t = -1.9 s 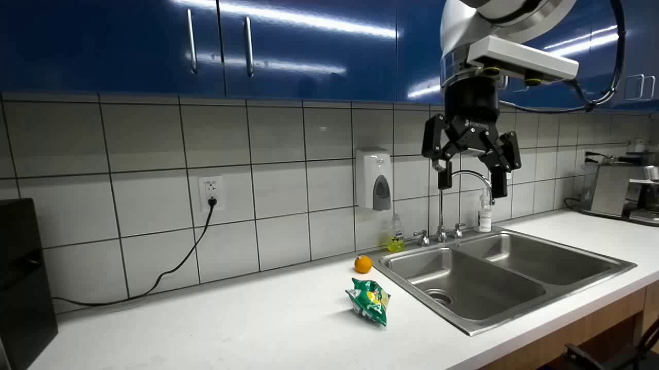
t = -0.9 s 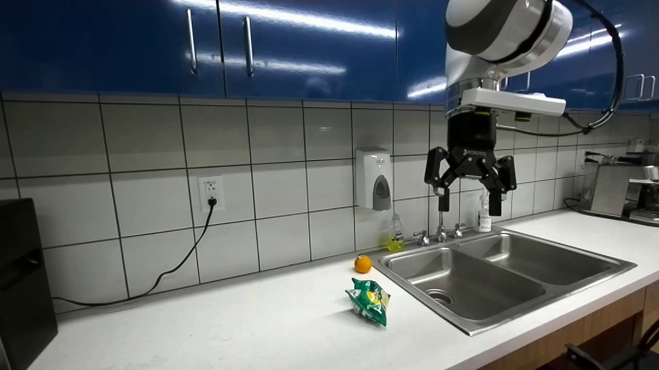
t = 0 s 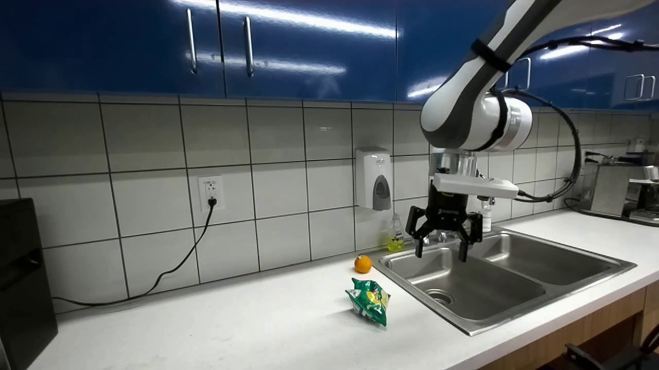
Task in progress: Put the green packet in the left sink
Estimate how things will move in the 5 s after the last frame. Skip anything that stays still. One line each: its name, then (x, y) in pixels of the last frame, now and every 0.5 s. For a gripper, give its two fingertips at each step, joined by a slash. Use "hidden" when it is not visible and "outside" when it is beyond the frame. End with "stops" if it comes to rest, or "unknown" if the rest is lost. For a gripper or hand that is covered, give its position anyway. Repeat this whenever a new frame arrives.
gripper: (460, 260)/(421, 257) (435, 269)/(399, 266) (413, 277)/(380, 275) (399, 280)/(366, 277) (399, 281)/(367, 278) (398, 286)/(366, 282) (397, 287)/(366, 284) (395, 292)/(364, 289) (392, 294)/(365, 292) (383, 298)/(374, 297) (377, 294)/(376, 294)

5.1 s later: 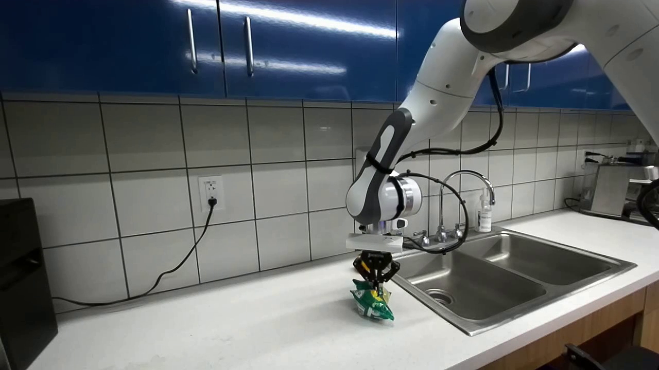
green snack packet: (372, 301) (377, 292) (383, 283) (392, 273) (418, 261) (451, 254) (472, 251) (478, 254) (477, 260) stops
gripper: (377, 294)/(376, 294) (377, 291)/(376, 291) (382, 277)/(381, 277) (396, 266)/(395, 266) (424, 256)/(423, 256) (456, 247)/(455, 247) (477, 245)/(477, 245) (483, 248)/(483, 248) (481, 255)/(480, 255) stops

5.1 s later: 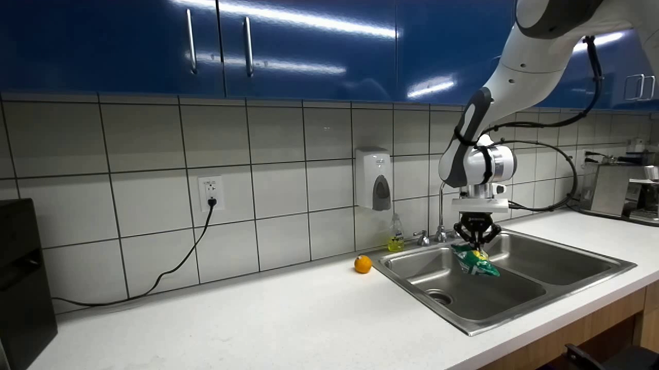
green snack packet: (475, 260) (473, 273) (470, 287) (464, 294) (460, 299) (459, 303) stops
gripper: (478, 255)/(478, 255) (476, 266)/(475, 266) (473, 283)/(473, 283) (467, 287)/(467, 287) (463, 292)/(463, 292) (462, 298)/(461, 298) (463, 299)/(460, 300) (470, 295)/(451, 296) (469, 277)/(442, 278) (467, 266)/(440, 267) (465, 267)/(438, 270)

